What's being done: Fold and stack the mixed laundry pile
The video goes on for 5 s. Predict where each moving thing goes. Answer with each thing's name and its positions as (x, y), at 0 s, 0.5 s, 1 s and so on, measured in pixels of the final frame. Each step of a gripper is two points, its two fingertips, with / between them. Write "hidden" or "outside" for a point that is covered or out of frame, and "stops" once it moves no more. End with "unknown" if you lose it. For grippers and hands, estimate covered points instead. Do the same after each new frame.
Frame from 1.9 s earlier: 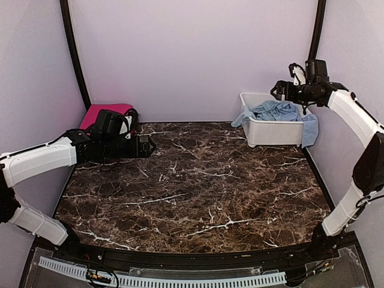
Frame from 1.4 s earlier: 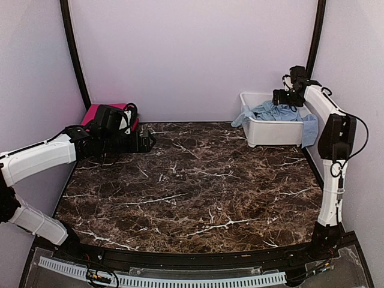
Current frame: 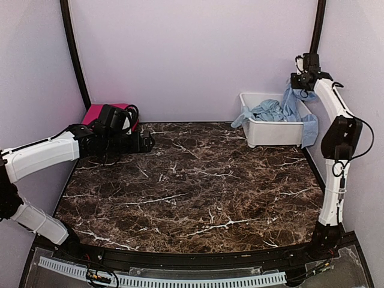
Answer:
light blue long-sleeved shirt: (296, 112) (288, 92) (273, 86) (229, 114) (201, 156) (229, 168) (232, 183) (230, 182) (212, 176) (141, 144) (176, 175)
robot's left gripper: (132, 145)/(154, 142) (124, 141)/(146, 136) (120, 141)/(141, 135) (117, 140)/(138, 132) (117, 147)/(137, 141) (138, 158)/(155, 156) (162, 170)/(176, 169) (181, 165)/(189, 165) (161, 144)/(161, 144) (112, 83)/(112, 83) (248, 130)/(263, 134)
robot's right gripper: (295, 82)/(296, 82) (286, 43)/(287, 43) (279, 0)/(279, 0) outside (206, 43)/(206, 43) (281, 131)/(301, 139) (267, 140)/(284, 145) (265, 141)/(282, 145) (262, 141)/(276, 145) (255, 133)/(269, 136) (281, 128)/(296, 135)

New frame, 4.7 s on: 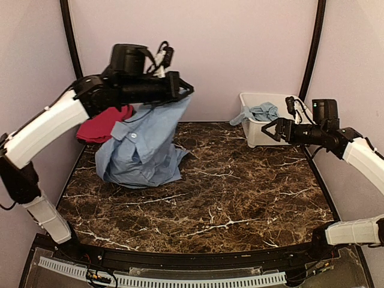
light blue long-sleeved shirt: (145, 150) (205, 198) (205, 199) (205, 199) (205, 199) (205, 199) (205, 200) (206, 202) (206, 202) (209, 194) (213, 187)
robot's left gripper: (192, 91)/(192, 90) (198, 143)/(218, 146) (142, 170)/(161, 169) (128, 186)/(145, 180) (146, 180)/(146, 180) (141, 160)/(141, 160) (134, 197)/(134, 197) (134, 197)/(134, 197) (135, 197)/(135, 197) (135, 198)/(135, 198) (134, 186)/(143, 182)
robot's right gripper: (262, 129)/(277, 133) (277, 136)/(291, 141) (239, 169)/(252, 167) (196, 188)/(208, 175) (186, 186)/(196, 171) (173, 177)/(183, 162) (160, 174)/(169, 161) (155, 188)/(165, 170) (159, 187)/(166, 174) (171, 151)/(171, 151) (215, 84)/(216, 84)

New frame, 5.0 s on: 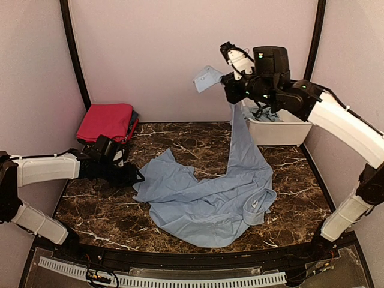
light blue long-sleeved shirt: (213, 186) (214, 188) (216, 190) (217, 190) (217, 190) (211, 178) (209, 160) (223, 153) (210, 168) (184, 186) (177, 190)
robot's left gripper: (134, 183)/(144, 179) (138, 168)/(151, 165) (134, 168)/(144, 167) (142, 171)/(153, 177) (147, 177)/(151, 180) (144, 153)/(144, 153) (129, 91)/(130, 91) (120, 93)/(120, 94) (120, 99)/(120, 99) (132, 135)/(132, 135) (128, 140)/(130, 140)
robot's right gripper: (222, 80)/(222, 80) (289, 71)/(290, 71) (292, 77)/(292, 77) (294, 75)/(295, 74) (294, 72)/(295, 72) (301, 58)/(302, 57) (345, 15)/(345, 15) outside (318, 20)/(319, 20) (232, 67)/(233, 66) (194, 89)/(194, 88)

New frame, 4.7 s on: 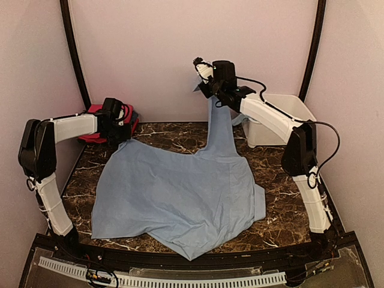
light blue long-sleeved shirt: (177, 190) (177, 190) (178, 190) (179, 188) (185, 175) (186, 172) (187, 172) (187, 172) (186, 172) (187, 170) (186, 168)
robot's left gripper: (128, 138)/(128, 137) (120, 138)/(132, 136) (123, 147)/(139, 145) (129, 175)/(141, 174) (140, 163)/(150, 162) (170, 172)/(181, 180) (192, 230)/(196, 242) (197, 221)/(200, 236) (202, 215)/(205, 228) (201, 196)/(202, 196) (180, 167)/(187, 170)
robot's right gripper: (206, 79)/(207, 78) (190, 100)/(205, 88) (202, 124)/(217, 116) (221, 175)/(226, 173) (230, 155)/(235, 154) (229, 135)/(238, 133) (252, 175)/(262, 175) (258, 175)/(269, 177) (253, 177)/(258, 178) (256, 156)/(256, 156) (247, 148)/(247, 149)

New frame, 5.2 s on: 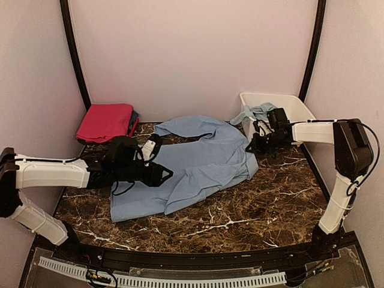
light blue long-sleeved shirt: (185, 167) (185, 167) (185, 167) (187, 168) (190, 173) (193, 179) (195, 185) (195, 186) (195, 183) (194, 178) (193, 177)
robot's left gripper: (163, 169)/(173, 175) (158, 203)/(168, 208) (168, 206)/(170, 207) (172, 187)/(172, 188) (172, 202)/(172, 203) (232, 225)/(231, 230) (172, 162)/(181, 171) (139, 172)/(149, 170) (146, 162)/(153, 160) (137, 150)/(149, 146) (174, 208)/(182, 218)
robot's right gripper: (247, 150)/(247, 150) (247, 149)/(247, 149) (247, 149)/(248, 149) (251, 142)/(252, 142) (260, 151)/(260, 151) (270, 140)/(288, 142) (259, 158)/(270, 160) (239, 157)/(248, 158) (239, 161)/(245, 161) (220, 143)/(232, 141) (235, 184)/(246, 182)

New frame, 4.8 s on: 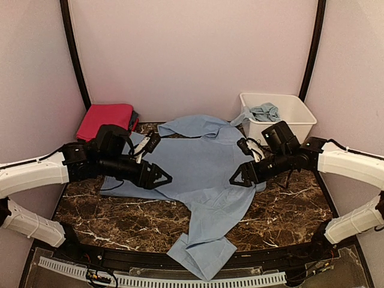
robot's left gripper: (161, 174)/(170, 178) (161, 216)/(171, 224) (123, 184)/(136, 181) (114, 185)/(126, 179) (106, 186)/(119, 176) (100, 186)/(113, 175) (100, 204)/(109, 195) (103, 218)/(109, 211) (106, 219)/(106, 219) (104, 215)/(105, 214) (112, 186)/(112, 186)
robot's right gripper: (230, 181)/(242, 178) (223, 213)/(231, 202) (189, 252)/(194, 232) (189, 250)/(190, 240) (205, 217)/(205, 216) (247, 214)/(247, 213) (245, 217)/(246, 217) (247, 218)/(247, 218) (254, 215)/(254, 214) (263, 208)/(264, 208) (266, 168)/(266, 167)

